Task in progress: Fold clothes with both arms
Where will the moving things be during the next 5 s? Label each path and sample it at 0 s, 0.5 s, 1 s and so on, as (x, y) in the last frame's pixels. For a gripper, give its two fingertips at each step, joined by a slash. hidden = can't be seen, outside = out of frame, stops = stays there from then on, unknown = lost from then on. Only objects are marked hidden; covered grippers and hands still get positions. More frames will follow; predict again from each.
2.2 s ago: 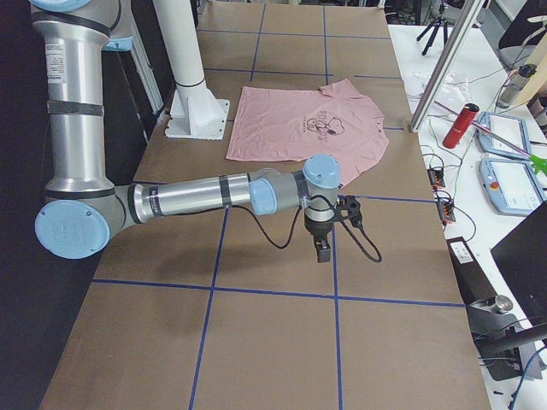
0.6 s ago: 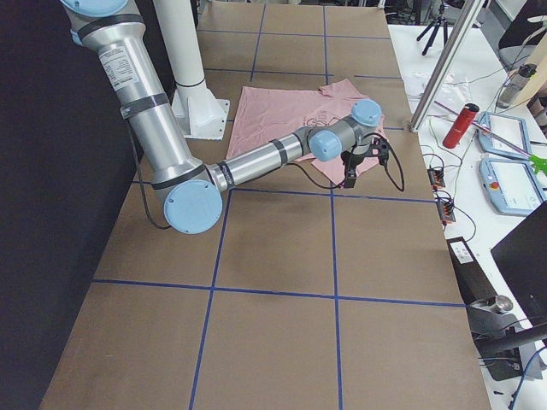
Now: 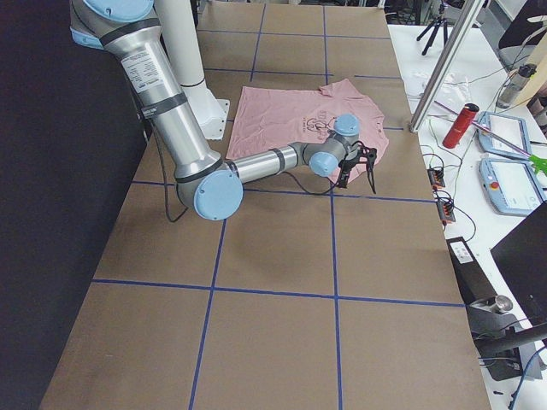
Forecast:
robot's right gripper: (349, 171)/(345, 187) (344, 176)/(341, 190) (343, 181)/(340, 190) (342, 185)/(341, 188) (342, 186)/(342, 186) (342, 182)/(342, 182) (344, 180)/(343, 183) (345, 178)/(341, 189) (344, 181)/(341, 190) (342, 185)/(341, 186) (344, 174)/(344, 174)

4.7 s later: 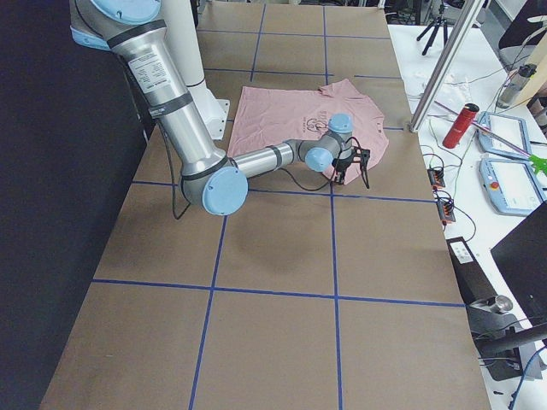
robot's left gripper: outside outside outside outside outside (333, 30)/(333, 34) (344, 60)/(345, 67) (347, 73)/(347, 81) (347, 77)/(347, 84) (350, 81)/(350, 83) (351, 82)/(351, 82)
robot's right gripper: (342, 183)/(342, 184) (346, 163)/(346, 164) (350, 143)/(349, 144) (350, 140)/(349, 144) (353, 124)/(349, 139) (348, 120)/(343, 137) (338, 117)/(333, 136) (331, 115)/(326, 134) stops

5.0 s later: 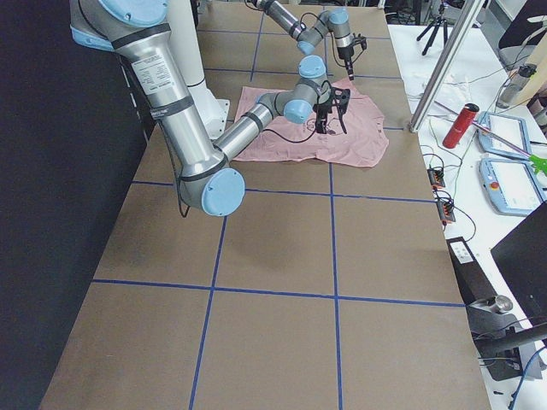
robot's left gripper: (351, 81)/(351, 81) (348, 97)/(348, 97) (351, 102)/(351, 102) (355, 102)/(355, 102) (357, 100)/(357, 100) (350, 90)/(352, 96) (332, 80)/(333, 84) (324, 76)/(325, 79) (319, 75)/(320, 78) stops
robot's right gripper: (330, 114)/(325, 133) (330, 114)/(325, 133) (330, 114)/(325, 133) (329, 115)/(324, 134) (329, 115)/(324, 134) (328, 114)/(322, 132) (301, 110)/(291, 126) (269, 120)/(258, 135) (245, 128)/(232, 142) (236, 147)/(225, 156) (232, 152)/(223, 160)

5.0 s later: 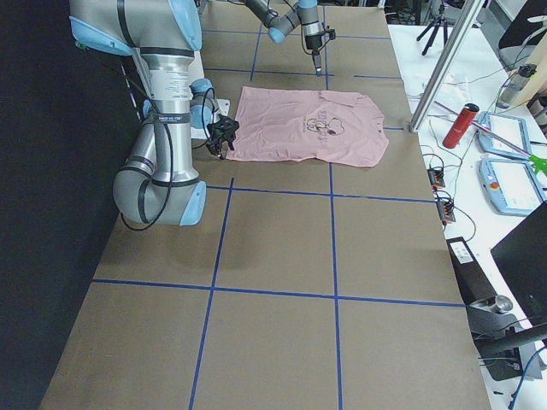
robot's left gripper: (319, 75)/(320, 78) (319, 75)/(320, 77) (318, 73)/(320, 76) (302, 69)/(305, 71) (265, 74)/(270, 77) (250, 82)/(255, 87) (245, 85)/(249, 90) (243, 88)/(246, 92) (244, 90)/(245, 91) (243, 87)/(244, 87) (240, 71)/(240, 71)
robot's right gripper: (232, 152)/(223, 160) (230, 157)/(227, 159) (231, 157)/(231, 157) (236, 151)/(235, 151) (237, 146)/(237, 146) (238, 146)/(238, 146) (238, 146)/(238, 146) (239, 146)/(239, 146) (240, 146)/(239, 146) (239, 142)/(239, 143) (237, 130)/(237, 130)

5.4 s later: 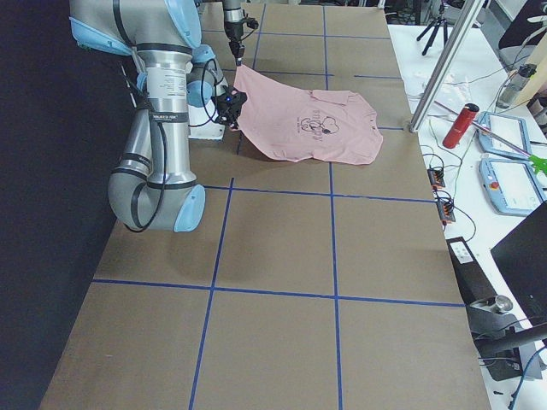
pink T-shirt: (304, 121) (314, 123) (323, 125) (329, 126) (333, 126) (337, 126) (339, 126) stops
robot's left gripper: (241, 67)/(241, 67) (262, 62)/(262, 62) (310, 68)/(310, 68) (337, 71)/(337, 71) (348, 84)/(348, 84) (350, 90)/(350, 90) (352, 89)/(352, 89) (354, 86)/(354, 86) (353, 85)/(353, 85) (353, 84)/(354, 85) (350, 81)/(352, 82)
robot's right gripper: (238, 128)/(238, 128) (257, 125)/(256, 125) (307, 132)/(307, 132) (346, 148)/(345, 149) (358, 152)/(358, 153) (364, 155)/(364, 155) (366, 155)/(366, 155) (367, 154)/(367, 154) (368, 153)/(368, 154) (370, 151)/(367, 157) (358, 132)/(349, 148)

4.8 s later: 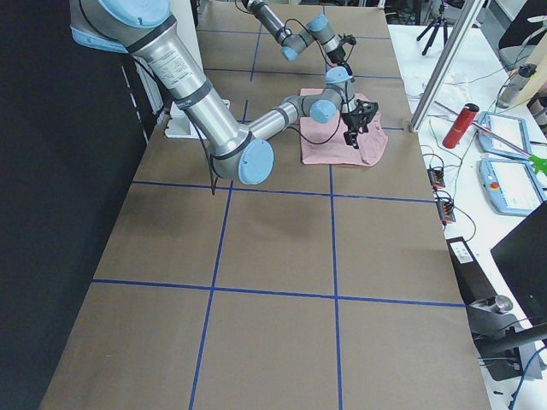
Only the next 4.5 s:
pink T-shirt: (341, 126) (341, 126) (341, 126) (341, 126) (341, 126) (341, 126) (341, 126) (334, 129) (324, 133) (313, 137)
robot's left gripper: (351, 81)/(353, 83) (345, 78)/(349, 79) (343, 76)/(348, 77) (344, 75)/(349, 75) stops
robot's right gripper: (367, 135)/(359, 148) (336, 128)/(326, 144) (313, 134)/(303, 148) (309, 146)/(300, 156) (310, 155)/(301, 164) (309, 157)/(302, 165) (308, 158)/(303, 162) (307, 157)/(304, 161) (305, 158)/(305, 158) (276, 143)/(276, 143)

